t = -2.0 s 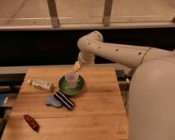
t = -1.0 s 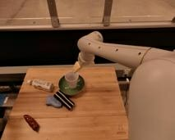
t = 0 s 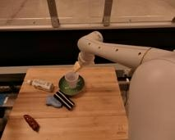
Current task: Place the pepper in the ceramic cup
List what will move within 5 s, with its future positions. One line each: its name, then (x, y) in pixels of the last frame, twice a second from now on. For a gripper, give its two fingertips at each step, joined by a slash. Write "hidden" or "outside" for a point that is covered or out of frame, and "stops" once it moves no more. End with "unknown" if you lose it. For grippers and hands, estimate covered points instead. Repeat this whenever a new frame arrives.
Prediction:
robot's right gripper: (75, 72)/(90, 65) (73, 71)/(88, 63) (54, 73)/(68, 61) (45, 78)/(59, 64) (45, 78)/(58, 64) (36, 90)/(49, 74) (32, 100)/(45, 84) (32, 102)/(44, 86) (31, 104)/(43, 87) (30, 112)/(42, 93) (28, 118)/(40, 99)

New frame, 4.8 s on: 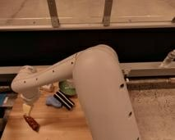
dark red pepper: (32, 123) (32, 123) (32, 123) (32, 123) (32, 123) (33, 121) (34, 119) (34, 119) (35, 113) (37, 103) (39, 98)
robot's right gripper: (28, 115)/(40, 97) (26, 121)/(38, 103) (25, 122)/(37, 104) (22, 127)/(35, 108) (25, 130)/(37, 112) (27, 127)/(35, 115) (30, 122)/(31, 120) (30, 122)/(31, 121) (32, 111)/(33, 110) (34, 101)/(35, 99) (34, 100)/(35, 99)

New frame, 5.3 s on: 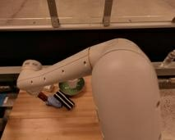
dark red pepper: (40, 95) (49, 77) (55, 74) (61, 71) (67, 69) (68, 69) (69, 70) (70, 74) (71, 75) stops
robot's right gripper: (36, 94)/(37, 93) (45, 75)/(46, 74) (49, 68)/(50, 67) (50, 67)/(51, 66) (63, 62)/(64, 62) (64, 63)/(65, 63) (65, 66)/(66, 66) (68, 70)/(69, 70) (66, 72)/(70, 69) (62, 75)/(74, 66) (61, 75)/(75, 65)

